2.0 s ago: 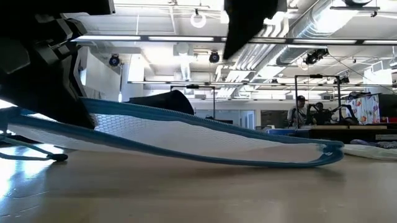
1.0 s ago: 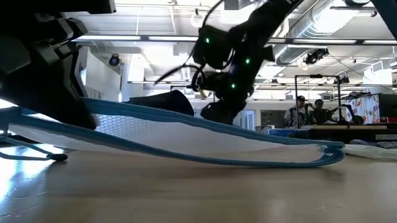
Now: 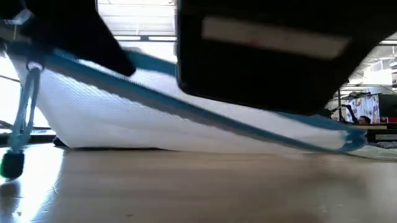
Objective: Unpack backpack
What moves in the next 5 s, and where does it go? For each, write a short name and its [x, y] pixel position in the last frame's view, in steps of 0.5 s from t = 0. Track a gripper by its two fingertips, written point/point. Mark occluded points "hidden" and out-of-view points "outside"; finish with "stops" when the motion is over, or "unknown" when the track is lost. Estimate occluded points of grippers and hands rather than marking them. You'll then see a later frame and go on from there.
white mesh pouch with blue zipper: [177, 108] [167, 99] [157, 89] [159, 89] [162, 90] [154, 91] [149, 92] [149, 92] [149, 92] [149, 91] [146, 85]
flat black rectangular device: [261, 53] [239, 90] [217, 126] [217, 137] [210, 137] [185, 136] [169, 136] [169, 136] [169, 136] [168, 136] [168, 126]
robot's left gripper: [131, 65]/[131, 65] [134, 23]/[134, 23] outside outside [151, 2]/[151, 2] [151, 6]/[151, 6] [147, 11]/[147, 11] [147, 12]/[147, 12] [145, 14]/[145, 14] [144, 15]/[144, 15] [140, 9]/[140, 9]
robot's right gripper: outside [251, 59]/[251, 59] [202, 79]/[206, 79] [206, 9]/[205, 37] [333, 114]/[326, 113] [204, 127]/[204, 127] [275, 57]/[275, 57] [308, 123]/[309, 115] [340, 149]/[333, 133] [307, 143]/[305, 126] [302, 126]/[302, 125]

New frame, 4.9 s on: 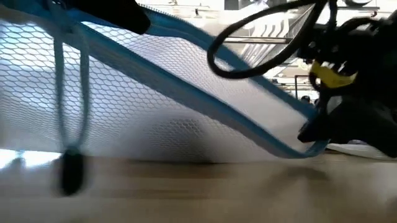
white mesh pouch with blue zipper: [149, 90] [136, 65] [127, 77] [152, 97] [168, 105] [171, 108] [171, 109] [171, 105] [155, 93] [130, 77] [102, 77]
flat black rectangular device: [167, 136] [169, 84] [141, 127] [171, 141] [178, 144] [179, 145] [179, 145] [176, 143] [162, 140] [141, 136] [99, 139]
soft white packet: [369, 151] [369, 151] [369, 151] [369, 151] [369, 151] [369, 150] [359, 126] hidden hidden [239, 108] [177, 115]
robot's left gripper: [145, 15]/[145, 15] outside [93, 2]/[93, 2] [110, 52]/[110, 52] [110, 52]/[110, 52] [110, 52]/[110, 52] [109, 54]/[109, 54] [113, 51]/[113, 51] outside outside outside
robot's right gripper: [300, 137]/[301, 133] [276, 26]/[276, 26] [269, 79]/[269, 79] [276, 81]/[277, 78] [332, 77]/[333, 71] [343, 149]/[354, 145] [347, 157]/[350, 157] outside [222, 44]/[222, 44] [201, 102]/[202, 102] [168, 93]/[185, 101]

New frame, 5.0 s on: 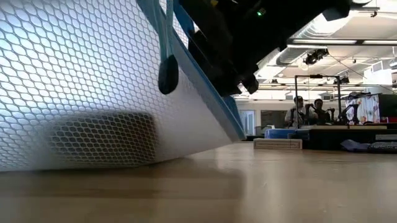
white mesh pouch with blue zipper: [102, 77] [96, 87] [97, 89] [99, 91] [102, 89] [110, 81] [118, 72] [129, 76] [141, 89] [149, 97] [149, 97]
flat black rectangular device: [99, 139] [74, 139] [80, 138] [86, 137] [97, 131] [116, 119] [134, 107] [143, 113] [145, 131] [146, 141] [146, 141]
soft white packet: [177, 115] [152, 136] [152, 136] [152, 136] [157, 133] [171, 125] [184, 116] [188, 120] [187, 131] [186, 138] [186, 138]
robot's left gripper: outside outside [90, 7]/[90, 7] [88, 8]/[88, 8] [89, 8]/[89, 8] outside outside outside [92, 24]/[92, 24] stops
robot's right gripper: [168, 93]/[185, 101] [209, 95]/[216, 109] [246, 134]/[249, 135] [247, 128]/[251, 124] [230, 139]/[239, 131] [231, 122]/[232, 122] [247, 11]/[247, 11] [254, 85]/[254, 85] [319, 130]/[321, 134] outside outside

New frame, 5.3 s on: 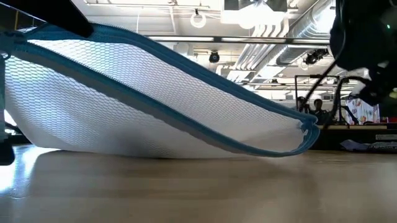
white mesh pouch with blue zipper: [149, 97] [149, 96] [149, 96] [149, 95] [149, 95] [149, 95] [149, 95] [149, 94] [144, 100] [115, 107] [107, 105]
flat black rectangular device: [146, 141] [146, 141] [146, 141] [146, 141] [146, 141] [146, 141] [146, 141] [146, 141] [143, 143] [125, 143] [112, 141]
soft white packet: [186, 138] [186, 138] [186, 138] [186, 138] [186, 138] [186, 138] [186, 138] [186, 138] [189, 139] [154, 136] [140, 136]
small pink box: hidden hidden hidden [362, 143] [362, 143] [360, 130] [352, 65] [237, 28] [100, 76] [48, 117] hidden
robot's left gripper: [89, 25]/[89, 25] [89, 25]/[89, 25] [90, 25]/[90, 25] [97, 14]/[97, 14] [94, 16]/[94, 16] [94, 17]/[94, 17] [95, 20]/[95, 20] [101, 10]/[101, 10] [92, 15]/[92, 15] [83, 27]/[83, 27] [80, 25]/[80, 25]
robot's right gripper: outside outside outside [332, 23]/[331, 25] [395, 87]/[363, 87] [380, 154]/[344, 139] [378, 143]/[362, 139] [238, 44]/[235, 42] [104, 101]/[114, 94] [67, 114]/[86, 104] [55, 111]/[78, 100]

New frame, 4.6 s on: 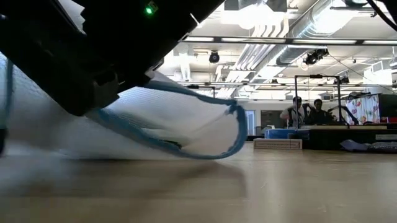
white mesh pouch with blue zipper: [109, 108] [107, 104] [105, 99] [105, 99] [105, 99] [105, 99] [105, 99] [105, 99] [105, 99] [105, 99] [102, 87]
flat black rectangular device: [121, 142] [110, 141] [99, 140] [99, 140] [99, 140] [99, 140] [99, 140] [99, 140] [99, 140] [99, 140] [87, 140]
soft white packet: [146, 135] [138, 136] [130, 136] [130, 136] [130, 136] [130, 136] [130, 136] [130, 136] [130, 136] [130, 136] hidden
white USB charger: hidden hidden hidden hidden hidden hidden [349, 152] [309, 151] [301, 151] [273, 118] [146, 82]
robot's left gripper: [82, 28]/[82, 28] [82, 25]/[82, 25] [82, 25]/[82, 25] [80, 26]/[80, 26] [85, 28]/[85, 28] [84, 28]/[84, 28] [85, 26]/[85, 26] [85, 25]/[85, 25] [81, 27]/[81, 27] [82, 26]/[82, 26] outside
robot's right gripper: [58, 114]/[79, 104] [58, 104]/[80, 92] [360, 47]/[321, 57] outside outside outside [359, 96]/[359, 96] [295, 87]/[297, 93] [292, 162]/[297, 149] [265, 119]/[268, 123] [133, 75]/[150, 89]

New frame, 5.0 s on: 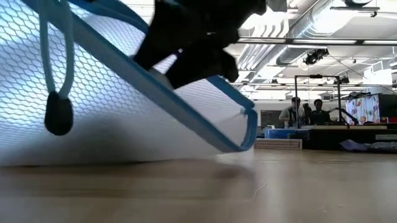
white mesh pouch with blue zipper: [102, 87] [87, 96] [68, 96] [71, 99] [71, 113] stops
flat black rectangular device: [87, 140] [68, 146] [56, 146] [74, 146] [84, 147] stops
soft white packet: hidden hidden hidden [91, 134] [84, 131] [84, 131] [84, 131] [84, 131] hidden hidden hidden
white USB charger: [146, 82] [65, 90] [43, 108] [77, 112] [226, 158] [258, 158] [244, 155] [240, 154] [189, 140] [127, 121] [77, 107]
robot's right gripper: [133, 75]/[150, 89] [24, 76]/[53, 102] [14, 53]/[68, 104] [66, 12]/[123, 90] [289, 49]/[291, 81] [291, 143]/[265, 132] [274, 148]/[237, 134] [252, 180]/[224, 160] [222, 162]/[216, 159] [129, 99]/[145, 114] [34, 117]/[72, 132]

